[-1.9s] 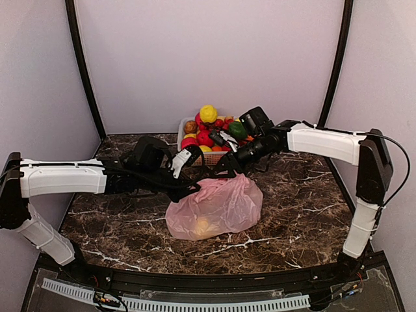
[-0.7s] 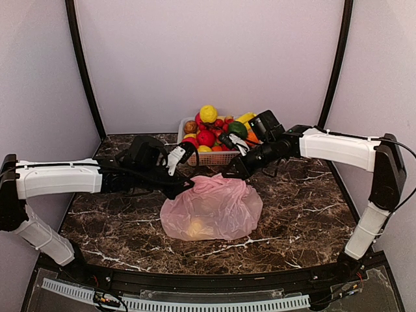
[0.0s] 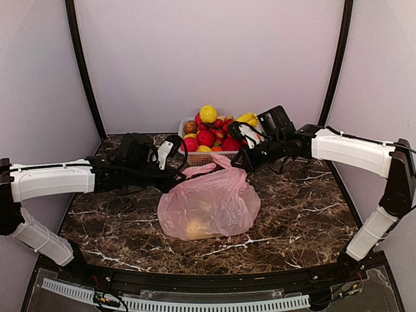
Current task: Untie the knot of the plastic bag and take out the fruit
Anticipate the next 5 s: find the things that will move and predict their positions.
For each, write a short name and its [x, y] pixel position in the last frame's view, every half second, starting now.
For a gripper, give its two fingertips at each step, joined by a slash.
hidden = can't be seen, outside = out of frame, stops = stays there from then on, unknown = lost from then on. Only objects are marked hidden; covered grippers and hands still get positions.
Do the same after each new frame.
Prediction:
pink plastic bag: [209, 202] [207, 187] [211, 187] [211, 188] [212, 188] [212, 188] [212, 187] [211, 157] [213, 179] [213, 190] [213, 189]
yellow pear-shaped fruit: [197, 228] [194, 225] [194, 226] [194, 226] [194, 226] [194, 226] [194, 226] [189, 193] hidden hidden hidden
robot's left gripper: [183, 177]/[183, 177] [172, 159]/[173, 159] [164, 158]/[169, 158] [165, 142]/[180, 143] [187, 136]/[204, 138] [194, 133]/[209, 134] [202, 134]/[203, 134] [177, 96]/[177, 96] [162, 134]/[162, 134] [147, 150]/[161, 152] [134, 162]/[151, 163]
robot's right gripper: [233, 163]/[233, 163] [252, 143]/[252, 143] [259, 148]/[260, 147] [250, 138]/[269, 133] [236, 125]/[255, 121] [234, 126]/[251, 123] [241, 125]/[244, 124] [255, 87]/[255, 87] [258, 131]/[259, 131] [247, 156]/[255, 151] [237, 113]/[252, 106]

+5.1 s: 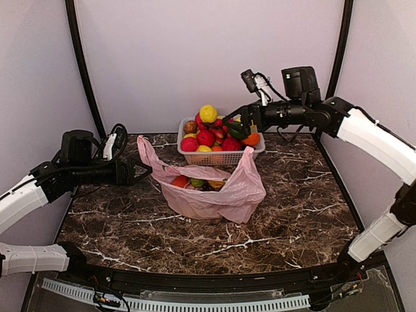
pink plastic bag: [213, 189] [213, 189] [212, 189] [210, 189] [216, 178] [225, 169] [229, 170] [225, 173] [224, 174] [224, 175] [226, 173]
robot's left gripper: [135, 169]/[151, 170] [144, 182]/[157, 177] [148, 179]/[160, 172] [151, 178]/[159, 173] [151, 181]/[152, 180] [138, 185]/[139, 185] [141, 152]/[156, 152] [172, 158]/[187, 157] [189, 157]/[207, 155] [187, 160]/[211, 162] [196, 167]/[196, 167]
robot's right gripper: [222, 123]/[239, 115] [197, 165]/[210, 152] [192, 178]/[205, 161] [192, 189]/[204, 170] [215, 144]/[215, 144] [244, 119]/[244, 119] [224, 123]/[224, 123] [214, 127]/[214, 127] [210, 130]/[210, 130] [211, 130]/[211, 130] [209, 131]/[221, 126]

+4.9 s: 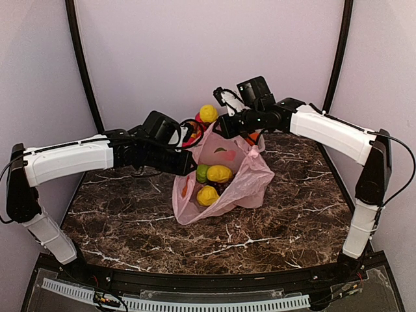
pink plastic bag: [222, 175] [230, 171] [228, 175] [223, 179] [219, 182] [218, 176] [218, 176] [216, 177] [216, 178] [214, 180] [213, 182]
yellow pear-shaped fruit: [208, 196] [212, 200] [213, 200] hidden hidden hidden hidden [205, 206] hidden [206, 207] [207, 207]
robot's left gripper: [193, 167]/[196, 167] [197, 163]/[198, 163] [194, 165]/[194, 165] [167, 165]/[168, 165] [161, 164]/[176, 166] [169, 134]/[187, 145] [181, 130]/[198, 147] [197, 135]/[209, 154] [205, 148]/[205, 148] [202, 146]/[202, 147] [198, 147]/[199, 148]
robot's right gripper: [212, 130]/[217, 128] [207, 123]/[223, 116] [207, 166]/[228, 158] [253, 173]/[279, 167] [236, 168]/[260, 162] [220, 159]/[243, 152] [216, 160]/[238, 154] [218, 148]/[237, 142] [214, 159]/[233, 154] [208, 189]/[219, 180] [196, 172]/[213, 163]

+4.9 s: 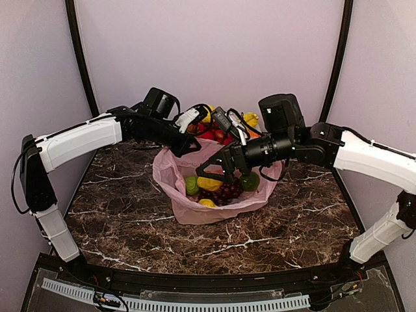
pink plastic bag: [214, 181] [209, 185] [210, 188] [211, 188] [213, 187] [213, 187] [213, 187] [213, 186] [213, 186] [216, 192] [219, 202]
robot's left gripper: [199, 148]/[200, 148] [193, 140]/[194, 140] [180, 142]/[189, 147] [153, 157]/[172, 161] [157, 165]/[174, 163] [161, 168]/[176, 163] [162, 171]/[178, 164] [161, 175]/[179, 167] [165, 177]/[183, 170] [175, 189]/[176, 189] [171, 215]/[172, 216]
robot's right gripper: [197, 173]/[209, 163] [208, 230]/[229, 216] [211, 235]/[234, 221] [199, 203]/[223, 192] [194, 187]/[216, 180] [192, 176]/[214, 171] [196, 166]/[215, 160] [192, 185]/[200, 182] [180, 195]/[182, 194] [179, 198]/[193, 193] [203, 232]/[219, 225]

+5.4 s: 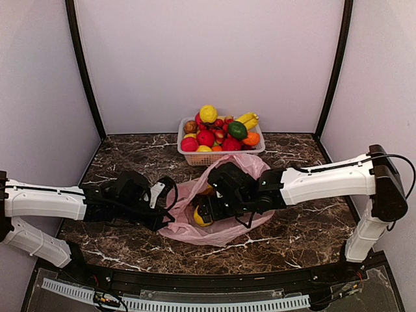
yellow pear-shaped fruit: [204, 216] [206, 217] [207, 217] [212, 213] [213, 193] [216, 171] [230, 138] [246, 118] [248, 112] [243, 111] [241, 115]
robot's left gripper: [173, 220]/[174, 221] [173, 220]/[174, 220] [173, 220]/[174, 220] [171, 209]/[177, 211] [154, 182]/[175, 188] [166, 158]/[185, 162] [190, 158]/[195, 160] [204, 199]/[205, 199] [182, 172]/[198, 181] [149, 145]/[166, 147] [144, 157]/[163, 156]
robot's right gripper: [199, 211]/[222, 206] [193, 209]/[218, 204] [194, 209]/[211, 206] [201, 205]/[215, 201] [200, 185]/[215, 182] [206, 156]/[221, 154] [220, 124]/[236, 122] [243, 104]/[257, 105] [241, 98]/[253, 100] [235, 100]/[246, 101] [235, 102]/[247, 104]

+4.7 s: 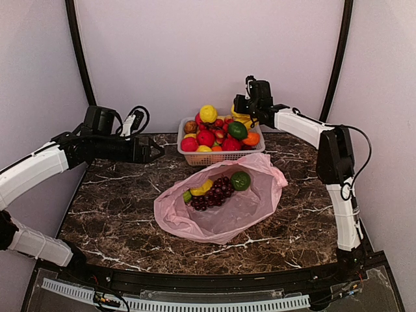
yellow pear-shaped fruit: [242, 113] [242, 118] [244, 123] stops
robot's left gripper: [145, 152]/[164, 152] [143, 160]/[163, 159] [142, 160]/[162, 159] [154, 178]/[171, 181] [165, 178]/[182, 186] [180, 176]/[197, 185] [186, 178]/[188, 179] [187, 173]/[187, 173] [189, 172]/[189, 172] [190, 184]/[190, 184] [191, 187]/[191, 188]
robot's right gripper: [236, 101]/[247, 103] [234, 103]/[248, 104] [228, 102]/[246, 104] [228, 95]/[249, 92] [212, 144]/[232, 135] [202, 167]/[223, 158] [193, 182]/[213, 175] [193, 203]/[211, 200] [197, 203]/[215, 206] [209, 186]/[231, 192] [210, 186]/[230, 191]

